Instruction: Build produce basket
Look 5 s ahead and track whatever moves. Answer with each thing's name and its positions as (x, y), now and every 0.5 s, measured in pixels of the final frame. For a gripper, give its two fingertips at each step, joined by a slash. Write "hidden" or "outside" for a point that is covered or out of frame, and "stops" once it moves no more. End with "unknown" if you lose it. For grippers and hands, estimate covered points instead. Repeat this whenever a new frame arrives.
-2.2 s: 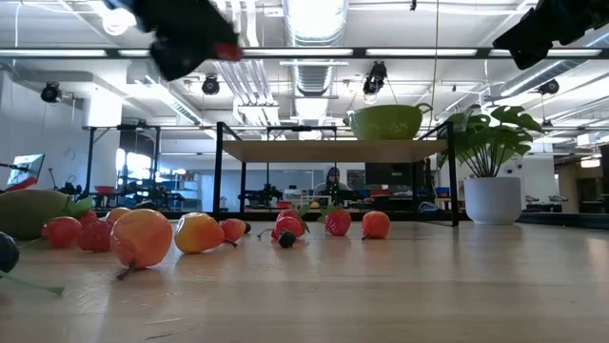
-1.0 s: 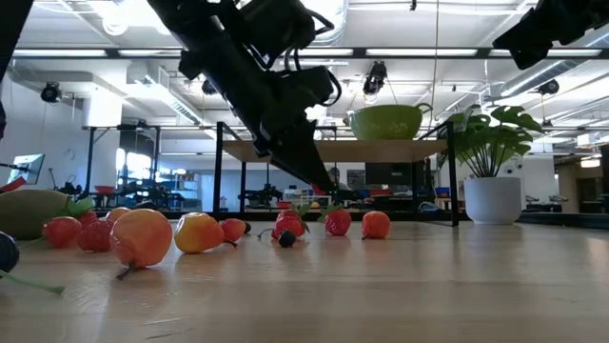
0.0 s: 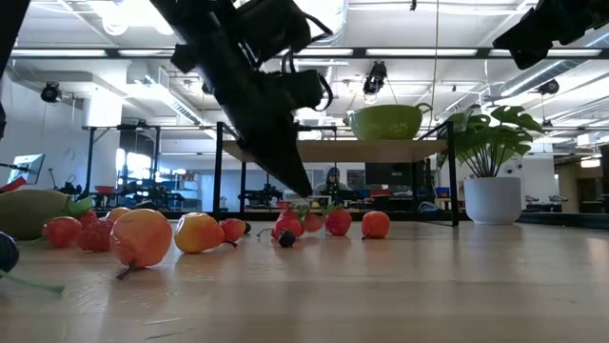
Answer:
leafy red strawberry: (84, 217) (84, 217) (84, 217) (84, 217) (84, 217) (84, 217) (91, 218) (169, 144) (253, 78) (345, 63) (355, 65)
robot's left gripper: (301, 187)/(303, 188) (243, 147)/(243, 143) (157, 139)/(148, 136) (114, 126)/(97, 127) (76, 167)/(61, 175) (76, 198)/(62, 209) (69, 206)/(68, 207) (103, 164)/(103, 164) (245, 64)/(245, 64) (328, 76)/(328, 76) (336, 73)/(336, 73)
robot's right gripper: (495, 46)/(495, 46) (495, 46)/(495, 46) (495, 46)/(495, 46) (495, 46)/(495, 46) (495, 46)/(495, 46) (495, 46)/(495, 46) (495, 46)/(495, 46) (495, 46)/(495, 46) (495, 45)/(495, 45) outside (423, 44)/(422, 45)

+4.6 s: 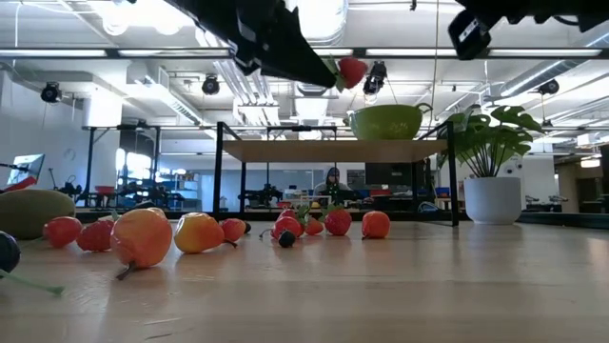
leafy red strawberry: (349, 72) (356, 63) (354, 59) (349, 56) (347, 54) (351, 57) (359, 56) (375, 67) (395, 90) (407, 104) hidden
robot's left gripper: (329, 83)/(330, 83) (335, 77)/(336, 77) (335, 68)/(335, 68) (332, 63)/(332, 62) (330, 65)/(331, 65) (331, 65)/(331, 64) (328, 71)/(333, 61) (326, 74)/(333, 60) (326, 76)/(333, 61) stops
robot's right gripper: outside (415, 41)/(411, 44) (374, 49)/(362, 56) (351, 34)/(340, 46) (350, 42)/(341, 53) (348, 51)/(342, 57) (356, 48)/(351, 54) (370, 64)/(371, 65) (386, 90)/(389, 91) (404, 109)/(408, 110) (404, 111)/(409, 111)

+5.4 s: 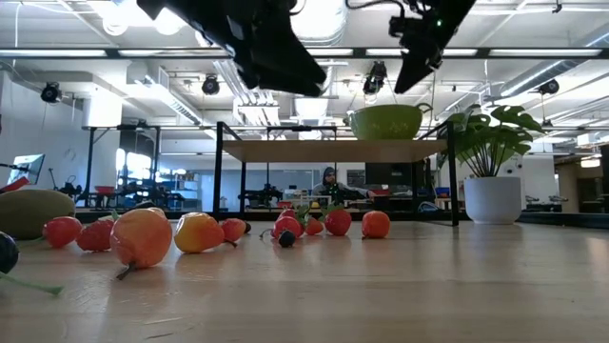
small red-orange apple: (376, 225) (376, 225) (376, 225) (376, 225) (376, 225) (376, 225) (376, 225) (376, 204) (376, 105) (390, 72) (402, 97)
robot's left gripper: (314, 93)/(319, 82) (300, 111)/(302, 104) (276, 159)/(278, 160) (284, 151)/(288, 150) stops
robot's right gripper: (395, 92)/(399, 93) (391, 56)/(387, 63) (390, 67)/(382, 75) (386, 138)/(378, 143) (379, 209)/(370, 204) (376, 236)/(369, 229) (373, 232)/(370, 230) (374, 229)/(370, 227) (371, 100)/(368, 103) (384, 64)/(386, 65) (400, 104)/(403, 104)

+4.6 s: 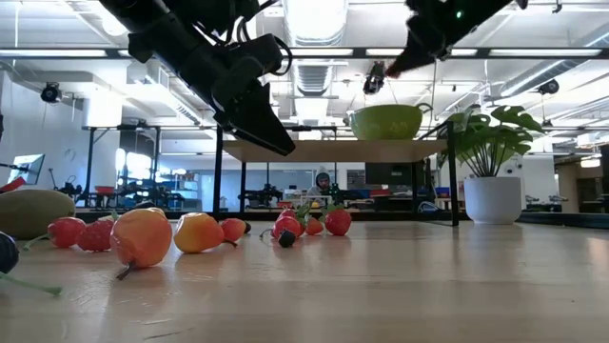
small red strawberry: (313, 226) (313, 226) (313, 226) (313, 226) (313, 226) (313, 226) (313, 226) (313, 226) (312, 226) (349, 176) (375, 144)
small red-orange apple: (394, 71) (404, 104) hidden hidden hidden hidden hidden hidden hidden hidden hidden
plump red strawberry: (338, 222) (338, 222) (338, 222) (338, 222) (338, 222) (338, 222) (338, 222) (338, 222) (338, 222) (356, 222) (355, 221)
robot's left gripper: (285, 150)/(290, 148) (285, 150)/(290, 148) (285, 150)/(290, 148) (285, 150)/(290, 148) (273, 172)/(276, 174) (281, 194)/(283, 196) (284, 201)/(284, 202) (284, 201)/(284, 202) (284, 199)/(284, 199) (321, 151)/(321, 151) (342, 124)/(342, 124)
robot's right gripper: (388, 74)/(390, 74) (400, 105)/(402, 105) (399, 107)/(405, 107) (389, 93)/(392, 95) (393, 84)/(391, 89) (390, 77)/(387, 84) (390, 78)/(387, 83) (390, 78)/(387, 83) (391, 77)/(387, 83) (388, 64)/(383, 73) (388, 98)/(380, 110)

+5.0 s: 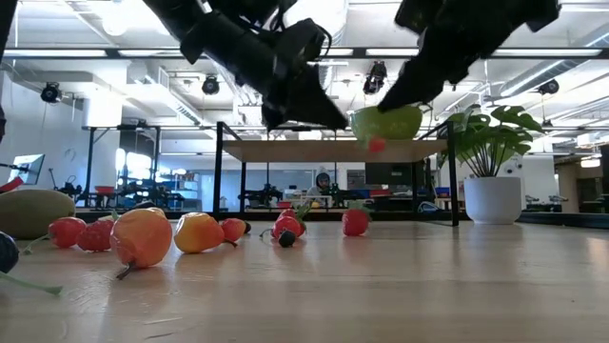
small red strawberry: (375, 144) (380, 137) (375, 150) (353, 206) (331, 218) stops
plump red strawberry: (355, 221) (354, 221) (354, 221) (354, 221) (354, 221) (354, 221) (358, 221) (368, 220) (374, 221) stops
robot's left gripper: (342, 124)/(342, 124) (346, 118)/(346, 118) (349, 114)/(349, 114) (349, 114)/(349, 114) (339, 128)/(340, 126) (309, 166)/(316, 165) (320, 183)/(337, 192) (321, 190)/(347, 195) (321, 201)/(348, 203) (318, 211)/(346, 209) (317, 213)/(345, 210)
robot's right gripper: (388, 98)/(380, 110) (371, 136)/(363, 140) (368, 135)/(365, 137) (367, 137)/(367, 137) (373, 152)/(373, 153) (384, 168)/(385, 168) (398, 172)/(402, 169) (425, 145)/(430, 145) (434, 139)/(439, 141) stops

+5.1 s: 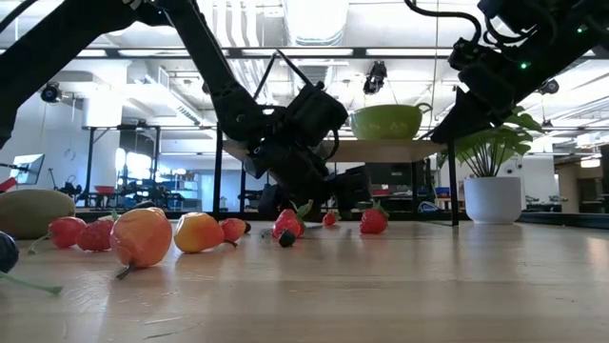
robot's left gripper: (317, 214)/(344, 210) (314, 215)/(341, 211) (313, 217)/(340, 212) (314, 218)/(336, 214) (318, 218)/(331, 216) (322, 219)/(330, 218) (329, 221)/(335, 220) (339, 225)/(345, 225) (342, 227)/(347, 229) (340, 228)/(345, 230) (338, 229)/(343, 231)
robot's right gripper: (432, 140)/(437, 142) (433, 141)/(437, 143) (432, 140)/(436, 142) (432, 140)/(436, 142) (433, 141)/(436, 143) (433, 141)/(436, 143) (433, 139)/(435, 142) (439, 148)/(439, 149) (439, 150)/(439, 150) (409, 140)/(409, 140) (366, 134)/(366, 134)

